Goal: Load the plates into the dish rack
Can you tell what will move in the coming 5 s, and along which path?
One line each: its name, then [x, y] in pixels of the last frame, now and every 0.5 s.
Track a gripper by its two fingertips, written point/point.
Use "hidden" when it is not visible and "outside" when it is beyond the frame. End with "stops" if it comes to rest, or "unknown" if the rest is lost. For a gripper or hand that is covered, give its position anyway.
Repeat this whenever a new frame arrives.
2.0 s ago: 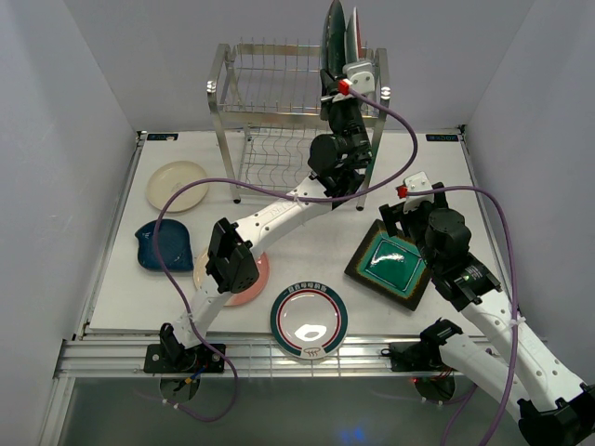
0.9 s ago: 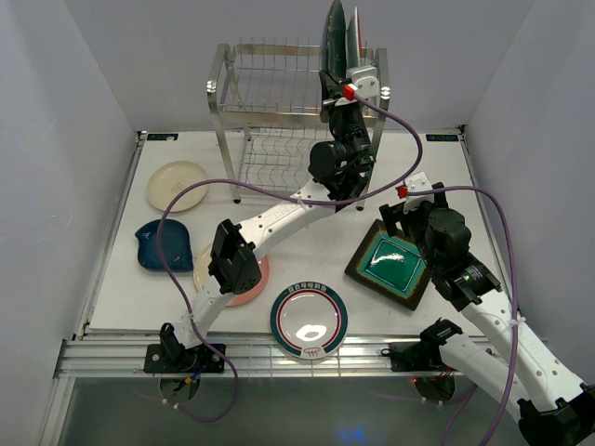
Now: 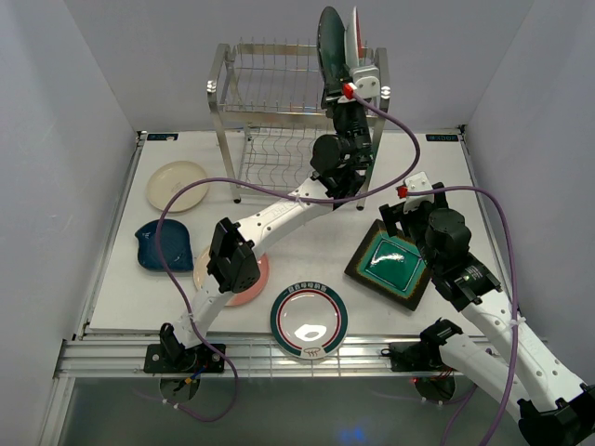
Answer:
robot's left gripper: [326, 66]/[342, 63] [319, 64]/[343, 60] [270, 70]/[310, 57] [246, 139]/[282, 126] [251, 203]/[279, 195] [253, 237]/[276, 229] [254, 241]/[278, 233] [260, 252]/[288, 251] [249, 295]/[271, 291] [260, 294]/[280, 288] [248, 291]/[269, 285]
robot's right gripper: [388, 206]/[421, 192] [388, 205]/[421, 192] [384, 208]/[417, 193] [371, 225]/[398, 203] [371, 257]/[388, 230] [371, 285]/[381, 257] [369, 296]/[376, 270] [354, 288]/[362, 259] stops

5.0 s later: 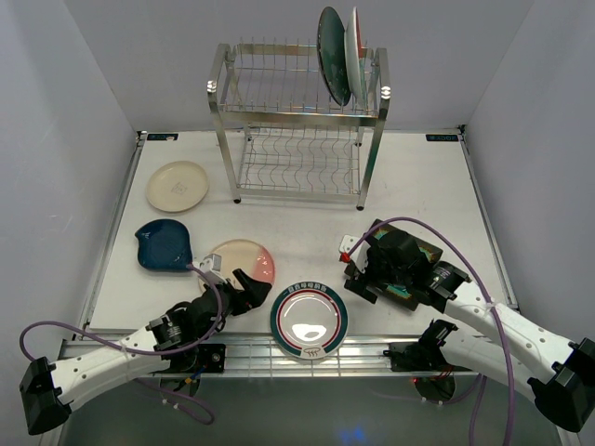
white plate with green and red rim: [309, 321] [309, 321] [309, 321] [309, 321] [310, 321] [314, 322] [314, 323] [317, 323] [317, 322] [311, 312] [306, 290]
robot's left gripper: [248, 291]/[269, 285] [256, 294]/[274, 290] [261, 304]/[278, 300] [264, 311]/[281, 308] [274, 310]/[286, 308] [275, 309]/[281, 308] [281, 308]/[288, 307] [287, 310]/[288, 310] [288, 307]/[289, 307] [281, 298]/[282, 298] [276, 279]/[277, 279]
robot's right gripper: [352, 287]/[363, 257] [352, 287]/[364, 256] [352, 287]/[364, 256] [352, 287]/[364, 256] [352, 287]/[364, 256] [352, 287]/[364, 256] [352, 286]/[364, 256] [352, 286]/[364, 256] [353, 285]/[365, 255] [357, 275]/[372, 247] [358, 270]/[375, 244]

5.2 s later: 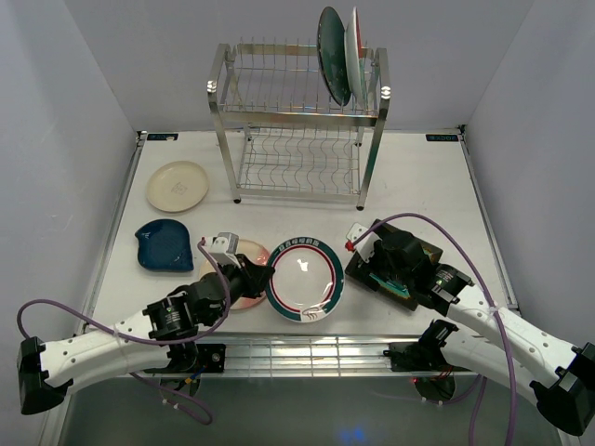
white plate with green and red rim: [304, 280] [296, 247] [295, 200] [279, 150] [277, 112] [264, 75] [264, 52] [277, 43] [284, 42] [291, 42] [299, 46]
robot's left gripper: [272, 267]/[272, 267] [261, 242]/[261, 242] [255, 198]/[256, 198] [236, 159]/[236, 159] [237, 122]/[238, 121] [220, 91]/[221, 91] [225, 63]/[226, 63] [252, 51]/[252, 51] [260, 40]/[261, 40] [271, 44]/[272, 44] [281, 47]/[281, 47]

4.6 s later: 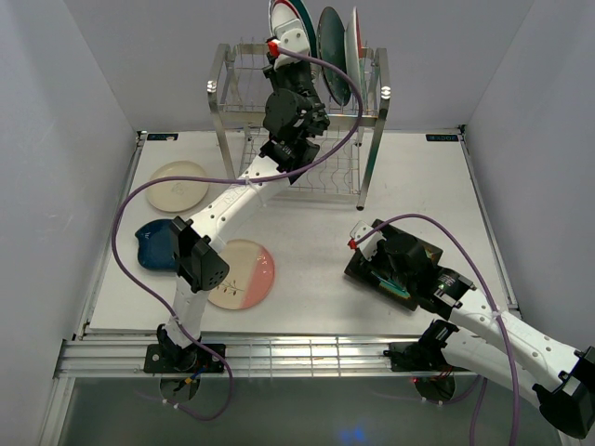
white plate with green and red rim: [293, 42] [301, 47] [308, 50] [311, 51] [319, 54] [320, 55] stops
robot's left gripper: [273, 45]/[273, 45] [286, 50]/[286, 50] [296, 57]/[297, 57] [300, 56]/[300, 56] [312, 63]/[312, 63] [314, 64]/[317, 64] [314, 64]/[330, 61] [298, 55]/[322, 49] [258, 68]/[298, 55] [230, 123]/[264, 108] [222, 196]/[248, 181]

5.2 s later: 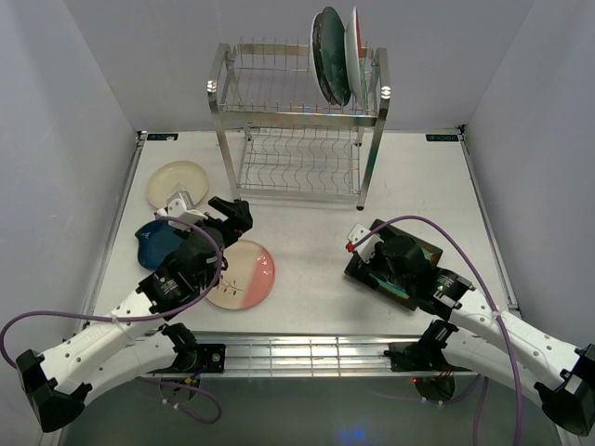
cream and pink plate: [236, 274] [236, 274] [236, 274] [236, 274] [236, 274] [237, 273] [239, 268] [253, 263] [273, 258] [289, 257] [302, 262]
robot's left gripper: [219, 218]/[244, 202] [214, 262]/[234, 241] [205, 289]/[217, 265] [203, 302]/[214, 278] [208, 306]/[216, 287] [209, 304]/[215, 292] [216, 296]/[217, 295] [225, 291]/[226, 290] [252, 283]/[252, 282] [265, 283]/[265, 282] [276, 285]/[277, 284]
robot's right gripper: [360, 266]/[379, 240] [359, 267]/[377, 241] [357, 269]/[375, 242] [357, 269]/[374, 243] [356, 270]/[373, 244] [357, 271]/[373, 245] [357, 272]/[374, 246] [353, 276]/[368, 248] [341, 289]/[348, 257] [333, 305]/[330, 273] [321, 312]/[314, 278]

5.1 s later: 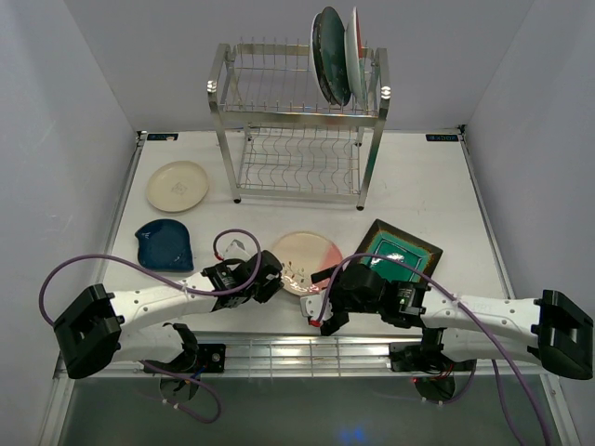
cream and pink plate: [306, 264] [309, 265] [309, 263] [308, 262] [307, 260] [307, 260] [307, 262] [305, 263] [296, 264] [288, 263] [283, 262]
robot's left gripper: [280, 285]/[280, 284] [285, 287]/[286, 286] [286, 286]/[287, 285] [284, 282]/[285, 281] [284, 283]/[291, 273] [286, 284]/[293, 273] [289, 278]/[292, 272] [286, 279]/[288, 274] [275, 279]/[277, 274] [268, 275]/[271, 271] [261, 271]/[264, 269]
robot's right gripper: [318, 310]/[312, 277] [317, 307]/[314, 277] [312, 294]/[311, 280] [310, 285]/[310, 278] [309, 283]/[309, 276] [308, 281]/[308, 276] [309, 284]/[309, 278] [307, 295]/[307, 282] [310, 305]/[307, 275] [316, 278]/[322, 247] [333, 236]/[356, 209]

